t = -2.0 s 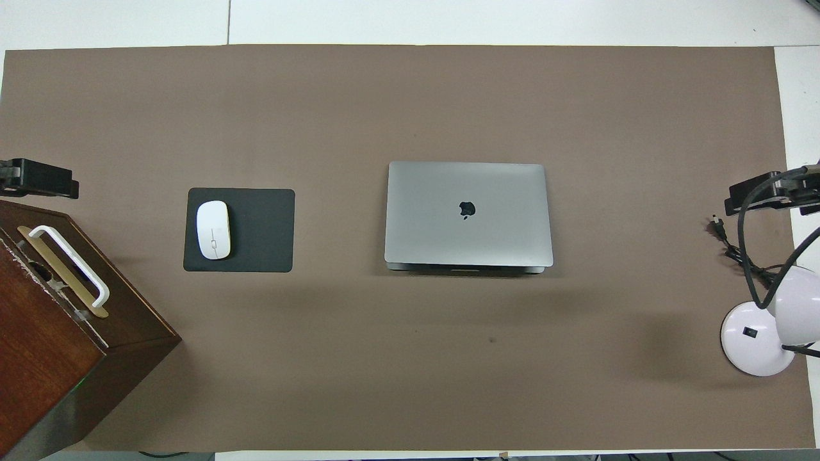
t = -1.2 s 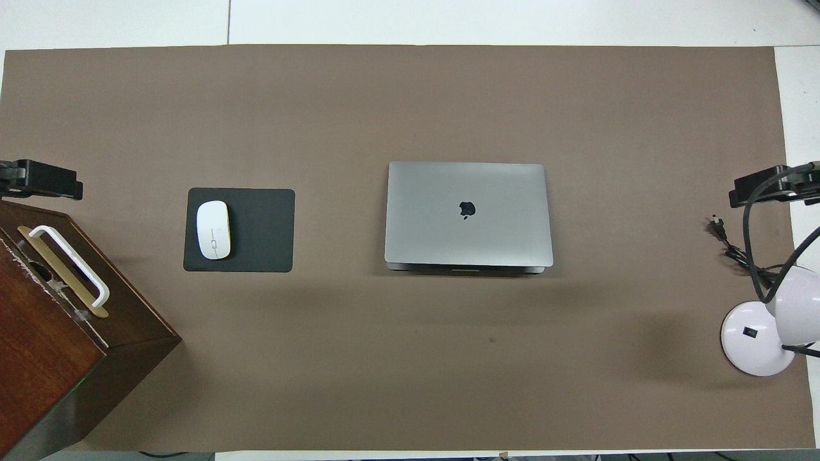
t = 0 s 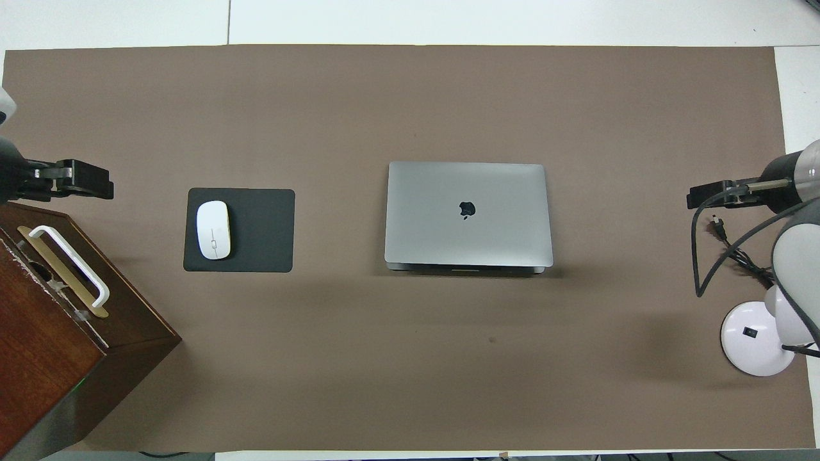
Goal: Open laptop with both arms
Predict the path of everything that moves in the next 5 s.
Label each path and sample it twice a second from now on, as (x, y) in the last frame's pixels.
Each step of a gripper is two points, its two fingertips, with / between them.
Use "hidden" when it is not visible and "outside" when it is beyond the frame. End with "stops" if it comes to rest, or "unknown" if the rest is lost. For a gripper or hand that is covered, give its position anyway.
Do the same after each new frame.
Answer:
robot's left gripper: (106, 189)/(43, 193) (99, 200)/(85, 201) (109, 204)/(109, 204) (184, 220)/(184, 220) (252, 243)/(251, 243) (296, 250)/(295, 250) (341, 253)/(341, 253) (369, 267)/(368, 267) (391, 258)/(391, 258) (396, 251)/(396, 250) (397, 250)/(396, 249)
robot's right gripper: (753, 198)/(692, 201) (682, 191)/(639, 184) (603, 197)/(570, 182) (573, 231)/(545, 213) (555, 273)/(533, 250) (523, 295)/(507, 268) (511, 303)/(494, 276) (503, 288)/(486, 259) (504, 267)/(489, 237) (502, 263)/(487, 232) (498, 257)/(483, 226)

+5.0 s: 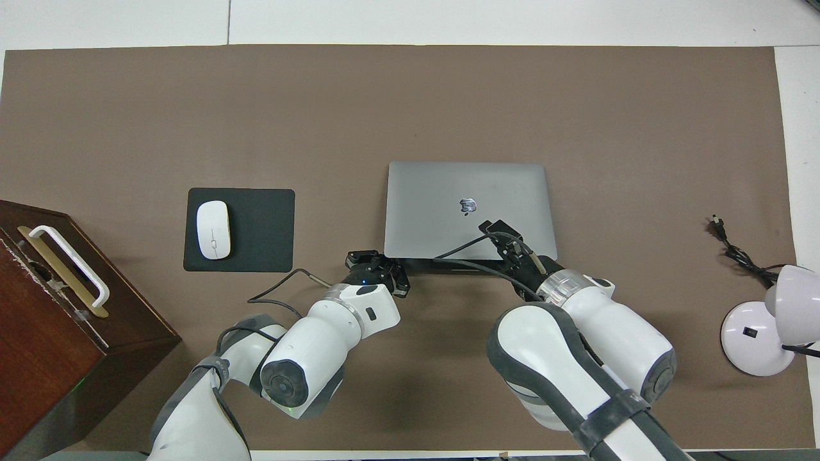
silver laptop: (469, 216) (471, 216) (470, 215) (470, 204) (470, 186) stops
robot's left gripper: (397, 250)/(396, 249) (397, 250)/(396, 249) (397, 250)/(396, 249) (397, 250)/(396, 249) (397, 249)/(396, 249) (396, 248)/(395, 248) (381, 237)/(381, 237) (345, 224)/(344, 223) (280, 224)/(275, 223) (204, 214)/(154, 214) (124, 208)/(54, 211)
robot's right gripper: (498, 257)/(483, 226) (488, 228)/(475, 196) (477, 180)/(466, 142) (476, 151)/(466, 108) (470, 110)/(463, 65) (451, 149)/(439, 108) (444, 211)/(427, 174) (452, 215)/(431, 183) (453, 157)/(432, 121) (486, 48)/outside outside

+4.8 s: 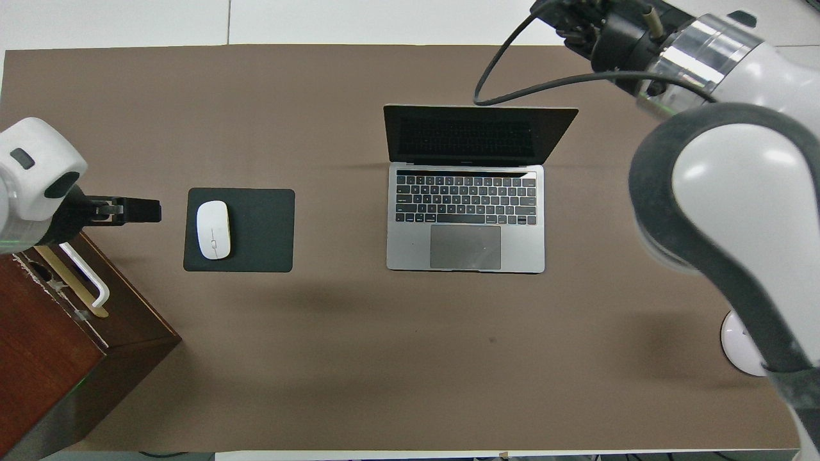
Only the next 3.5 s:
robot's left gripper: (154, 211)/(89, 213) (101, 205)/(28, 205) (89, 203)/(15, 204) (86, 196)/(12, 199) (98, 196)/(26, 198) (92, 195)/(19, 198) stops
robot's right gripper: outside outside (728, 23)/(685, 7) (800, 119)/(730, 125) (795, 212)/(721, 212) (778, 225)/(712, 216) (769, 231)/(705, 220) (769, 223)/(704, 213)

